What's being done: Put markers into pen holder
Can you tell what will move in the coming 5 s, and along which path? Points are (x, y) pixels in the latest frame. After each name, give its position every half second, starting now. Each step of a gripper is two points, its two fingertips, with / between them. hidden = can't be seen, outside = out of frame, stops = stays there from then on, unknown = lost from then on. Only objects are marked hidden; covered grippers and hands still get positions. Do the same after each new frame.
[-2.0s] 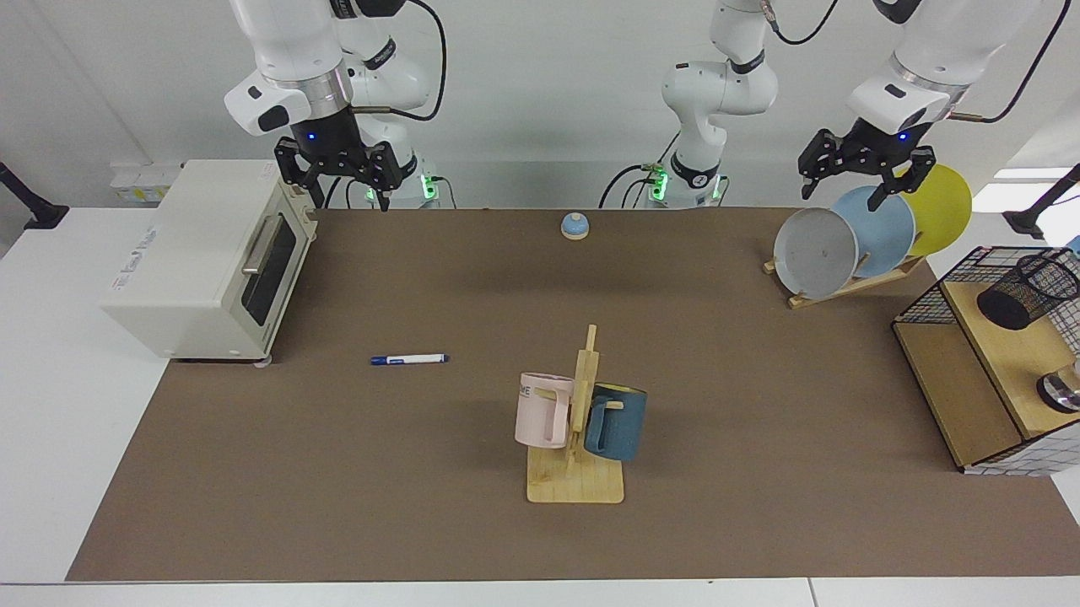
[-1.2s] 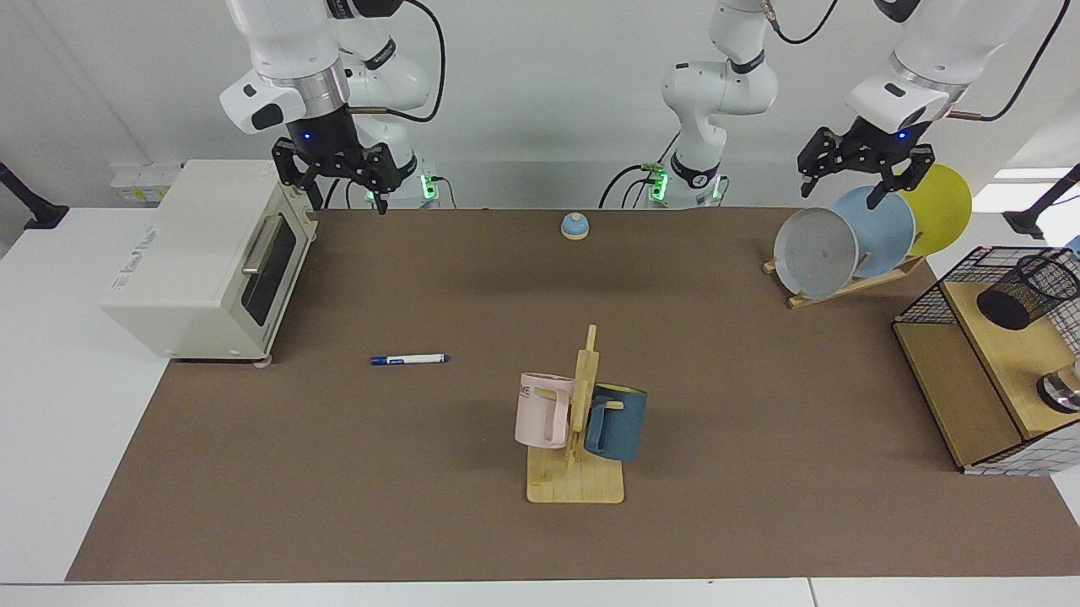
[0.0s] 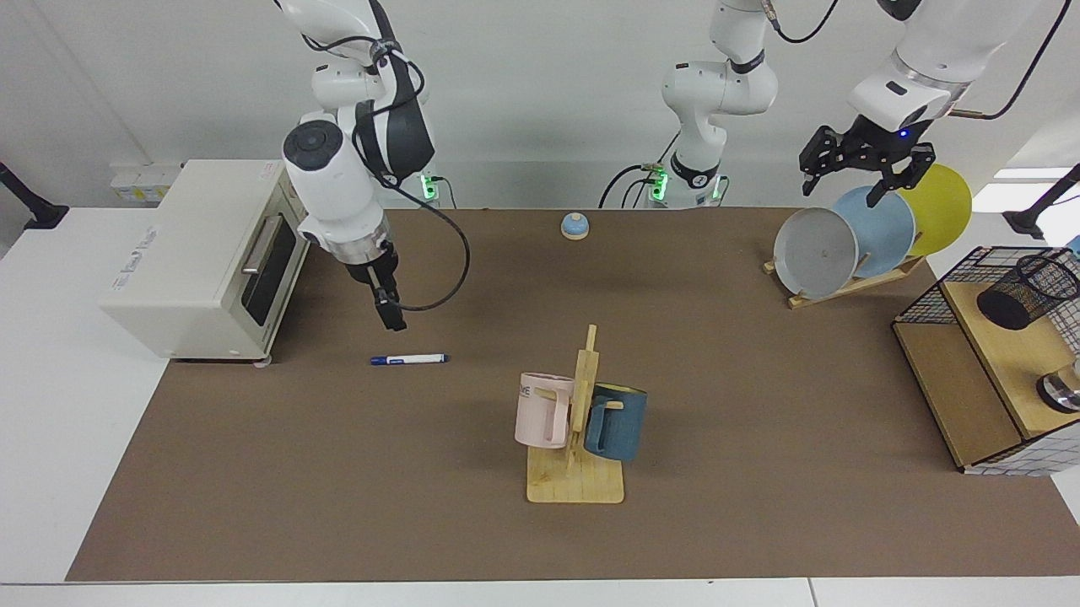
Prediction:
white marker with blue cap: (408, 359) (408, 359) (408, 359) (408, 359) (409, 352) (421, 297) (484, 224) (537, 192) (560, 186) (575, 190) (576, 193)
left gripper: (385, 310)/(397, 330) (388, 343)/(397, 360) (388, 365)/(397, 384) (390, 371)/(393, 378) (390, 362)/(394, 369) (401, 302)/(405, 309) (465, 229)/(468, 235) (522, 197)/(524, 204) (545, 191)/(547, 198) (562, 195)/(563, 201) (563, 198)/(566, 205)
right gripper: (805, 196)/(871, 206) (805, 196)/(871, 206) (805, 196)/(871, 206) (802, 192)/(868, 206) (801, 192)/(867, 206) (797, 192)/(862, 206) (785, 189)/(848, 211) (719, 187)/(769, 217) (631, 184)/(662, 214) (596, 177)/(617, 213) (593, 188)/(600, 207)

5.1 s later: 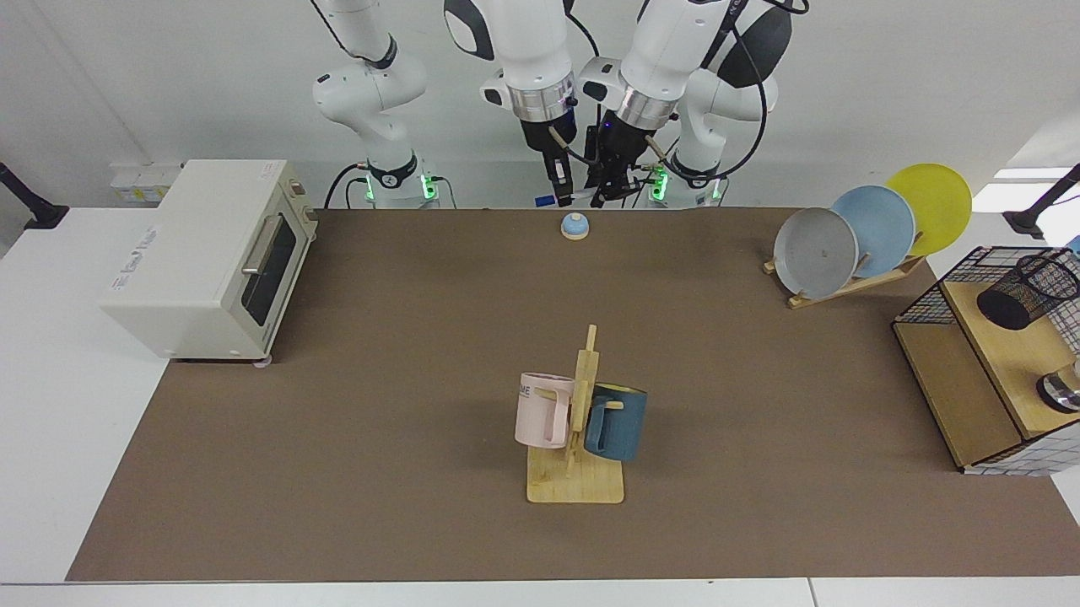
white marker with blue cap: (575, 194) (575, 201) (609, 219) (663, 243) (739, 252) (847, 242) (940, 217) (1023, 195) (1077, 201) hidden hidden
left gripper: (562, 199)/(565, 206) (550, 200)/(556, 217) (491, 215)/(514, 235) (407, 238)/(456, 255) (366, 225)/(430, 229) (336, 211)/(403, 210) (323, 209)/(391, 209) (318, 211)/(387, 211) stops
right gripper: (594, 192)/(597, 206) (595, 198)/(596, 207) (626, 211)/(629, 219) (677, 230)/(683, 239) (751, 236)/(760, 244) (859, 225)/(869, 232) (956, 195)/(969, 200) (1026, 167)/(1039, 172) outside outside outside

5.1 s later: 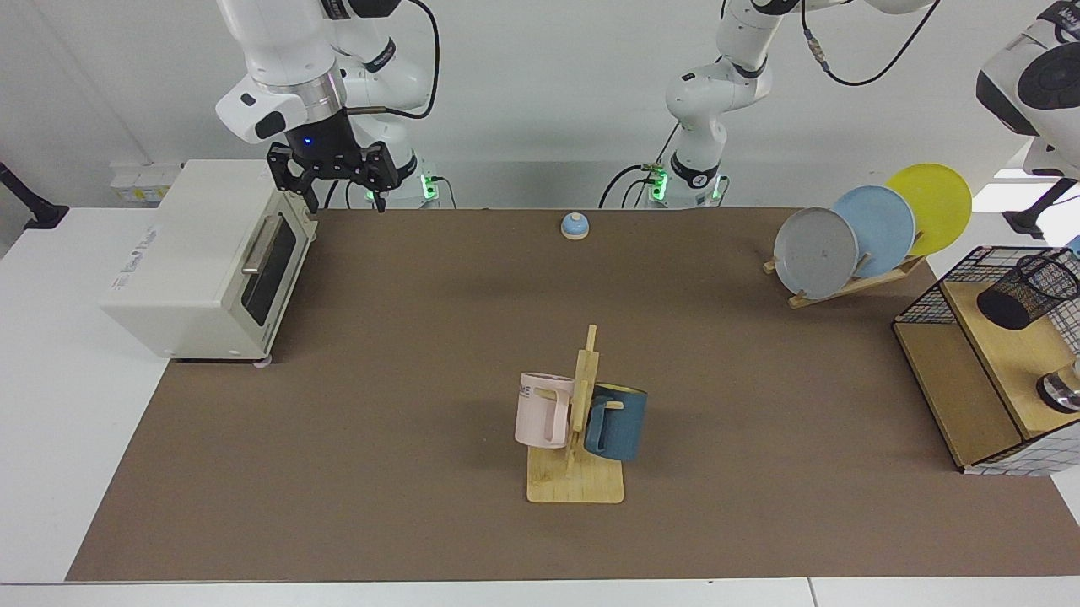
white marker with blue cap: hidden hidden hidden (1072, 282) (1059, 282) (1046, 287) (1043, 292) stops
right gripper: outside outside outside outside outside (1066, 275)/(1077, 284) (1059, 271)/(1077, 290) (1050, 263)/(1078, 297) (1030, 228)/(1077, 262) (932, 201)/(1001, 230) (816, 210)/(883, 231)

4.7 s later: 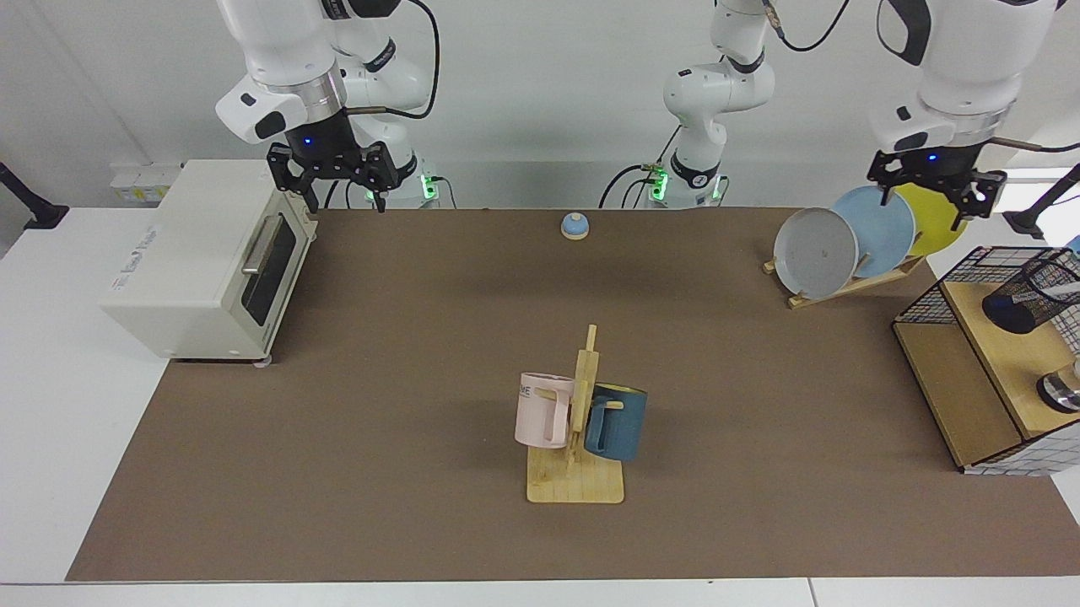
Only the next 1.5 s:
right gripper: (884, 204)/(955, 229) (773, 214)/(839, 233) (799, 203)/(865, 215) (815, 190)/(880, 197)

